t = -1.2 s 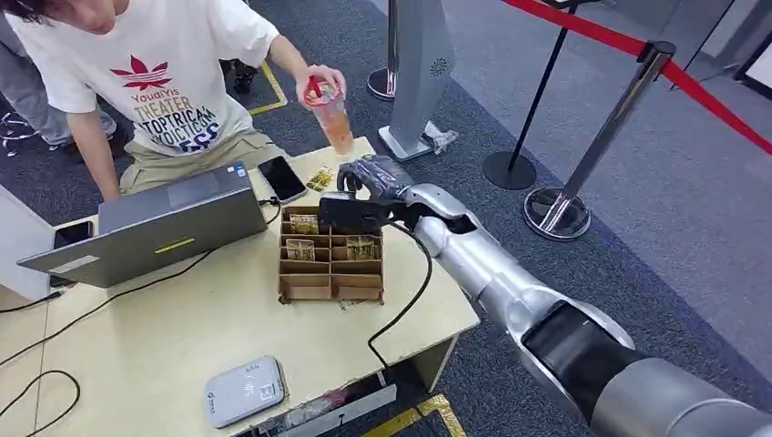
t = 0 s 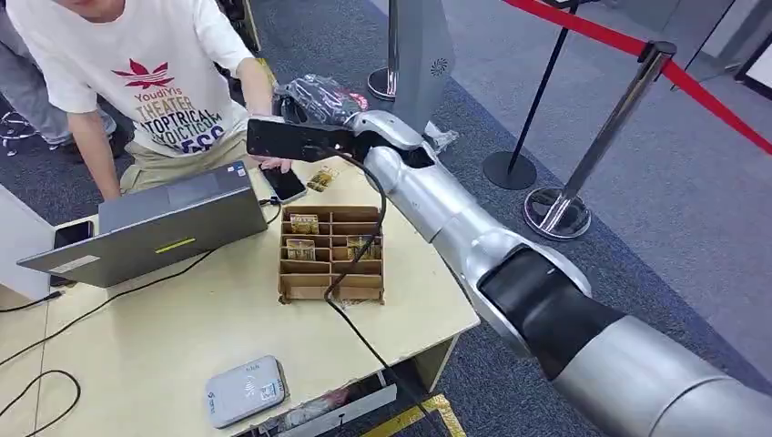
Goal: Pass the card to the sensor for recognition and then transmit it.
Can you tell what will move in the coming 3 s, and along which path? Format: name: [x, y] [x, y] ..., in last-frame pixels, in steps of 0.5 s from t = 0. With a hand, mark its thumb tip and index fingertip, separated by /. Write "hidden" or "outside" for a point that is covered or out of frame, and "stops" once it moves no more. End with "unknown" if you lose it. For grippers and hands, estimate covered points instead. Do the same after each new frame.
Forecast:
five-fingered robot hand: [282, 122]/[275, 110] [277, 123]/[271, 112] [271, 131]/[257, 92] [275, 183]/[271, 105] [289, 263]/[304, 166] [298, 296]/[312, 208] [322, 301]/[316, 225]
human hand on the right: [253, 163]/[268, 168] [255, 162]/[273, 169] [271, 143]/[289, 148] [295, 153]/[309, 162] [299, 164]/[316, 173] stops

